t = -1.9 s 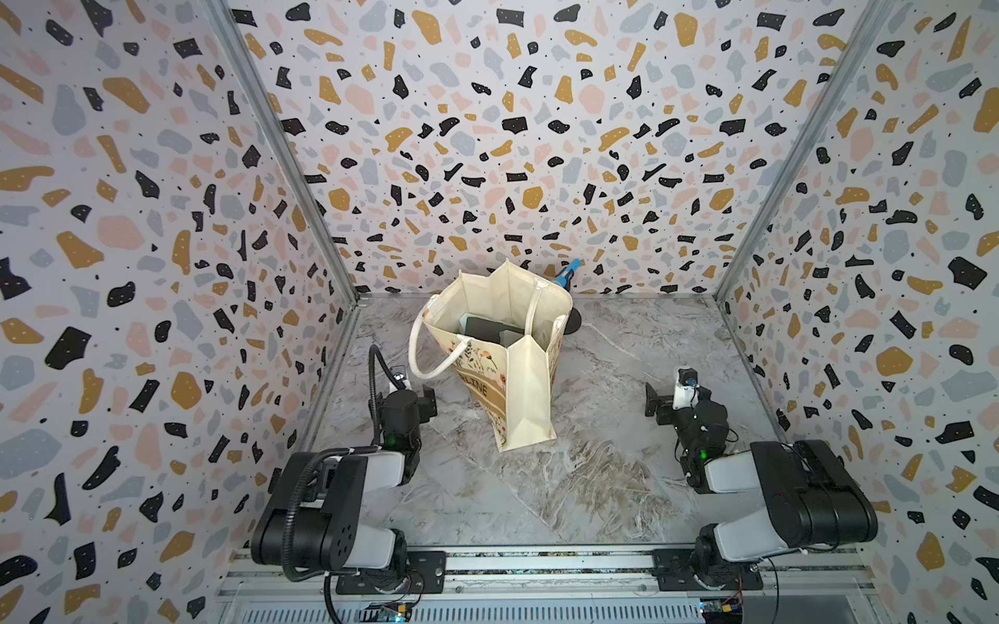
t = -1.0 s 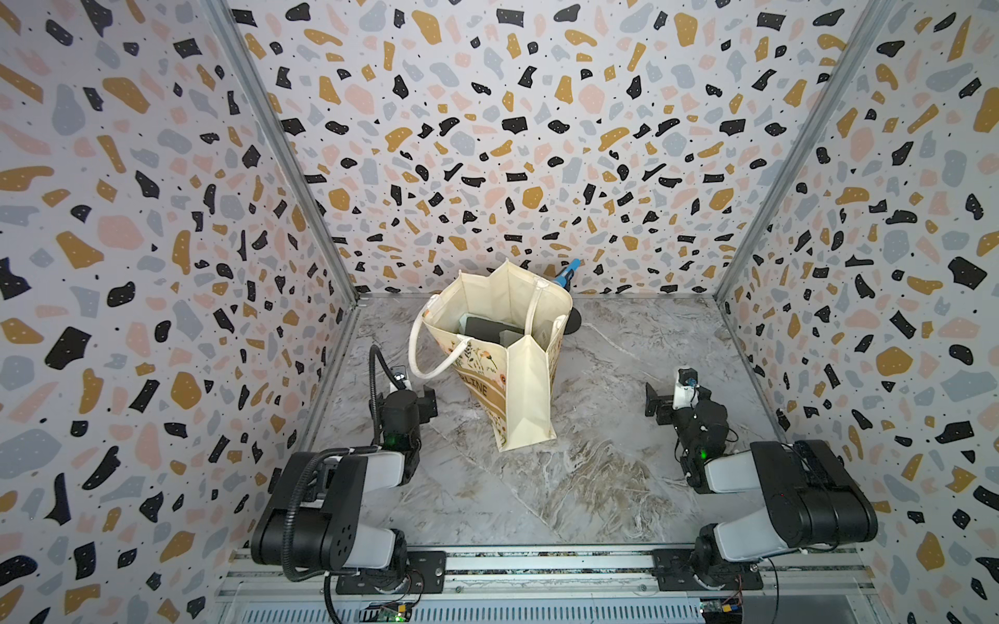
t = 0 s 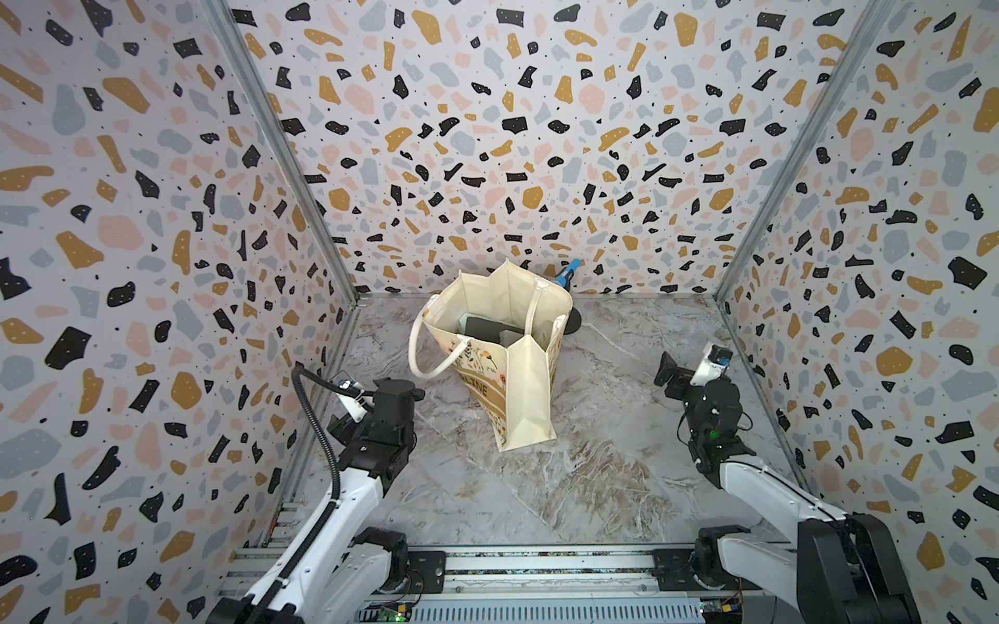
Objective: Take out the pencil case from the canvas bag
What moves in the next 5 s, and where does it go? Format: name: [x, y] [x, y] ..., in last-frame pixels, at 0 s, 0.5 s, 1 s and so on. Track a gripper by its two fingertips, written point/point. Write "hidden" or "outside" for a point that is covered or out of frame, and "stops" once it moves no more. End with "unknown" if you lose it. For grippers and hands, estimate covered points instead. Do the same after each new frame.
cream canvas tote bag: [499, 348] [499, 348] [499, 348] [499, 348] [499, 348] [507, 349] [515, 352] stops
black pencil case: [492, 332] [492, 332] [492, 332] [492, 332] [492, 332] [499, 333] [507, 335] stops
left gripper: [409, 392]/[423, 390] [410, 390]/[423, 389] [412, 379]/[424, 383] [419, 369]/[432, 383] [426, 366]/[438, 387] [433, 336]/[442, 354] [446, 313]/[452, 327] [464, 307]/[467, 317] stops
right gripper: [663, 353]/[673, 360] [636, 329]/[647, 333] [587, 306]/[595, 318] [561, 291]/[567, 304] [553, 290]/[558, 301] [565, 307]/[567, 316] [575, 322]/[577, 330] [582, 332]/[584, 340] stops

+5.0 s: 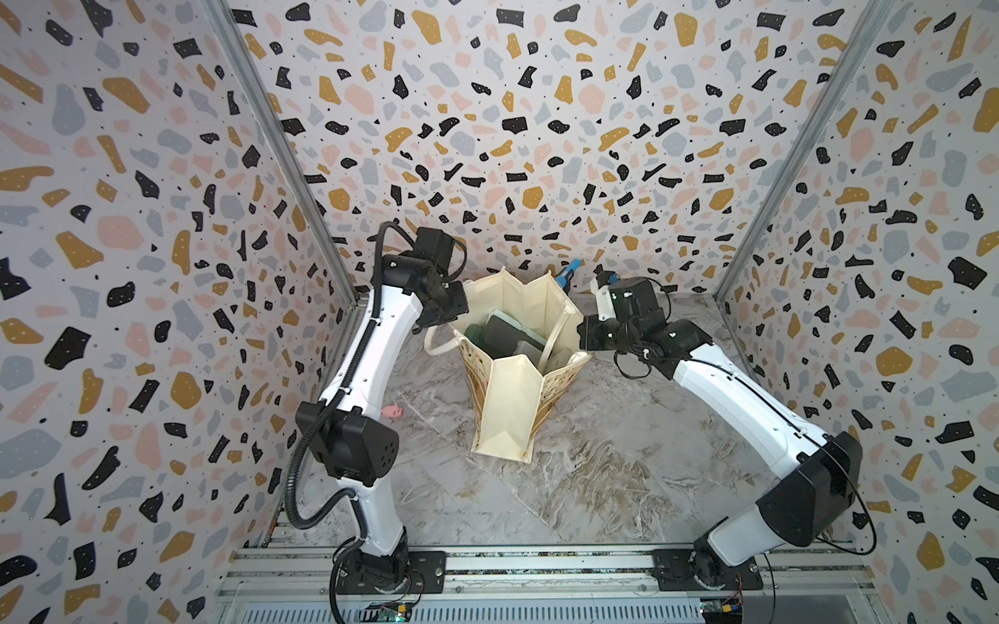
cream canvas tote bag: [514, 357] [490, 357] [487, 359] [484, 359] [481, 362] stops
dark green pencil case: [487, 337] [470, 332] [481, 328] [471, 329] [489, 356] [493, 361] stops
black pencil case: [509, 340] [490, 334] [504, 328] [501, 332] [521, 357] [519, 364] [518, 365] hidden hidden hidden hidden
right gripper: [579, 339]/[581, 346] [557, 353]/[560, 359] [548, 376]/[551, 382] [529, 388]/[534, 396] [565, 379]/[574, 401] [527, 389]/[539, 410] [503, 377]/[516, 396] [498, 369]/[510, 387] [490, 371]/[503, 388] [493, 372]/[503, 386] [500, 375]/[508, 387]

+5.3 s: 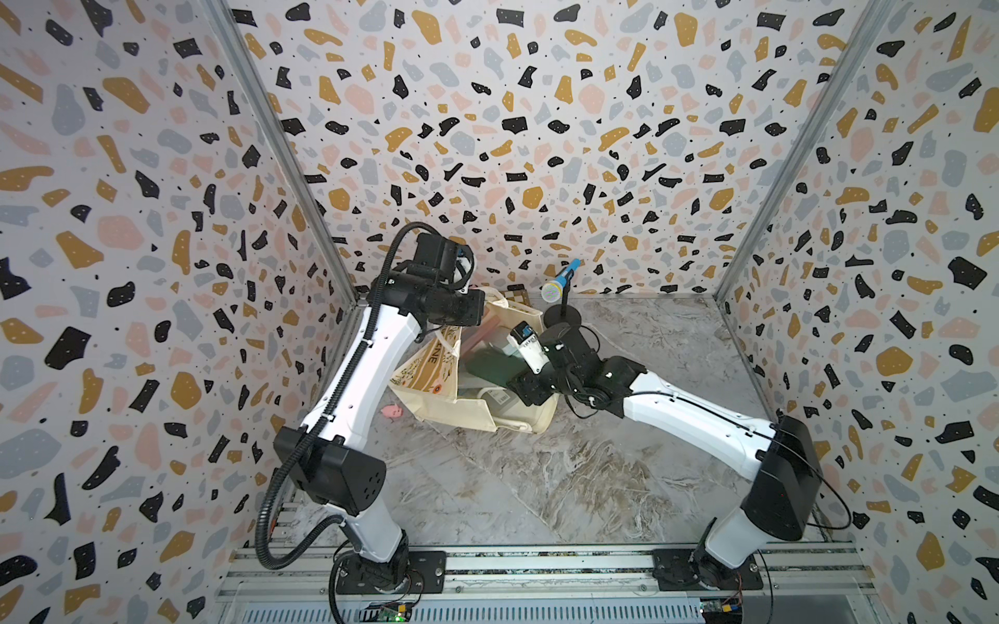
dark green pencil case: [499, 370] [540, 382] [592, 382] [625, 374] [642, 373] [643, 368] [640, 374] [642, 373] [650, 365] [663, 339] [666, 339]
right gripper: [509, 379]/[515, 390] [552, 396]/[558, 407] [602, 404]/[607, 415] [626, 391]/[632, 401] [635, 380]/[643, 387] [634, 373]/[643, 379] [629, 373]/[643, 378] [627, 373]/[645, 379] [638, 363]/[657, 370] [651, 340]/[670, 346] [659, 330]/[675, 338]

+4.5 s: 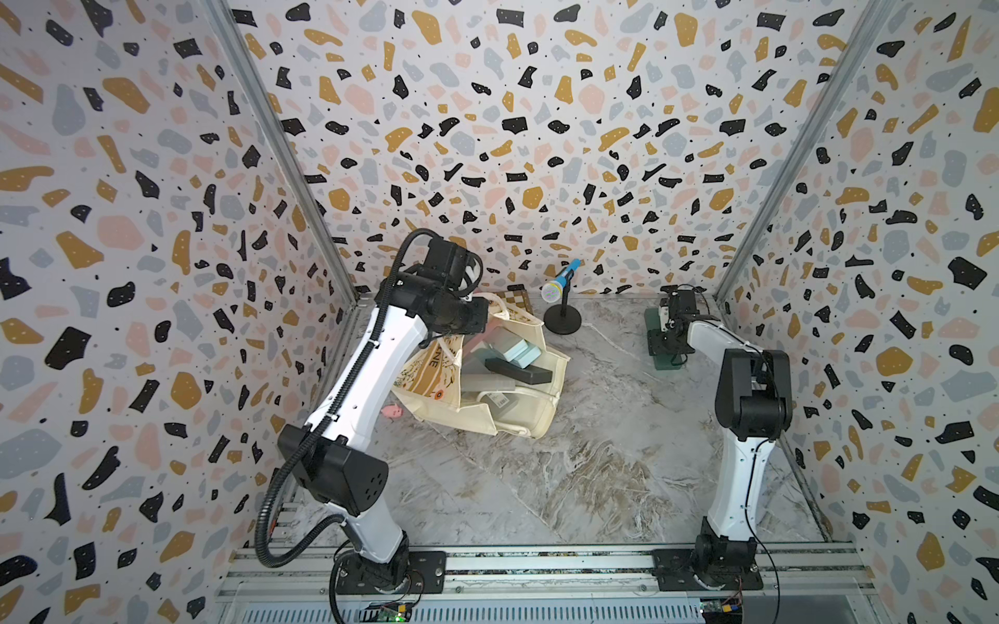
right gripper: [651, 340]/[670, 346] [659, 330]/[675, 338] [667, 320]/[681, 329] [610, 318]/[613, 339] [526, 385]/[537, 406] [519, 400]/[530, 418] [516, 392]/[525, 411] [512, 389]/[522, 407] stops

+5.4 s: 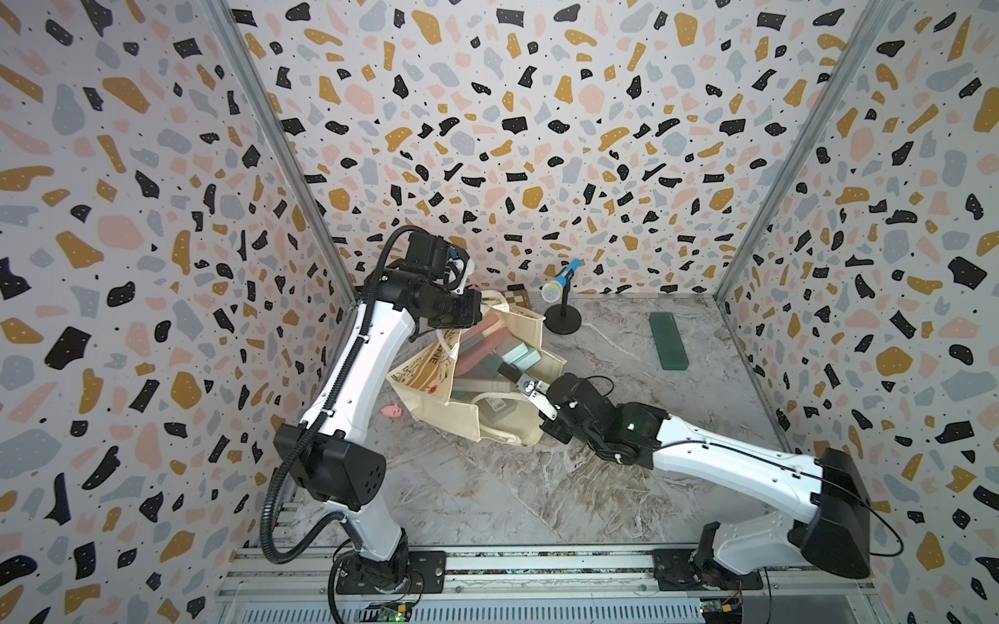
black pencil case: [529, 387] [560, 373] [594, 358] [640, 341] [626, 349] [613, 357] stops
right gripper: [534, 396]/[540, 407] [573, 394]/[579, 405] [611, 388]/[618, 398] [636, 363]/[646, 367] [621, 363]/[631, 366] [605, 363]/[616, 365] [597, 363]/[608, 365] [601, 366]/[611, 369] [607, 368]/[615, 374] stops

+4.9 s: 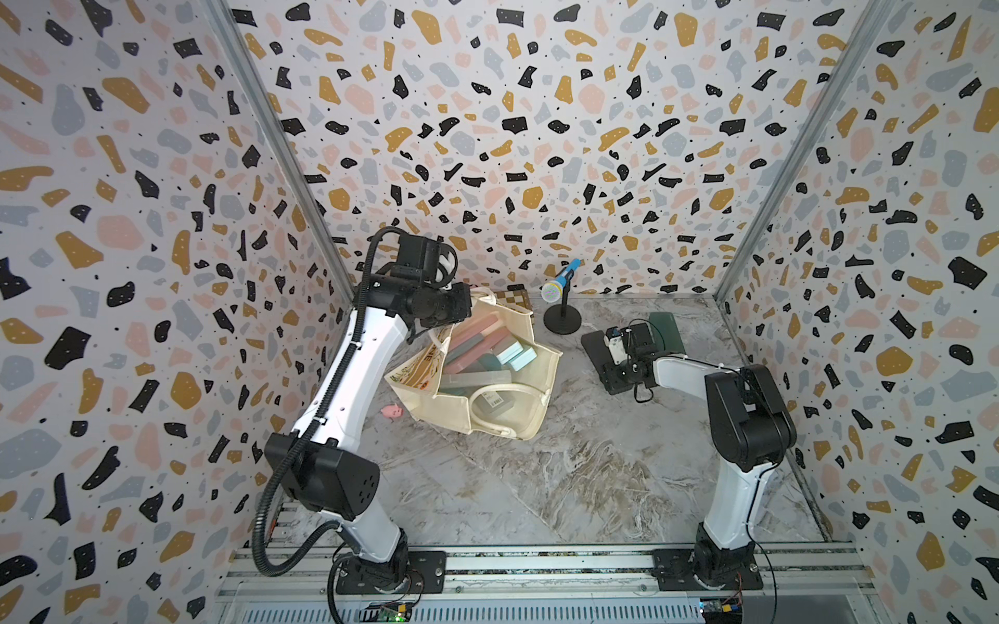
black pencil case: [606, 362] [620, 349] [631, 341] [639, 340] stops
left gripper: [464, 314]/[467, 318] [464, 314]/[467, 318] [464, 314]/[467, 318] [464, 313]/[467, 318] [472, 311]/[475, 315] [475, 313]/[477, 317] [484, 321]/[484, 327] stops
right gripper: [607, 367]/[617, 374] [618, 356]/[629, 362] [625, 349]/[637, 355] [631, 344]/[644, 350] [633, 335]/[646, 345] [591, 354]/[601, 375] [530, 431]/[548, 447] [505, 430]/[521, 445] [490, 402]/[500, 418] [477, 390]/[486, 405] [475, 392]/[484, 407]

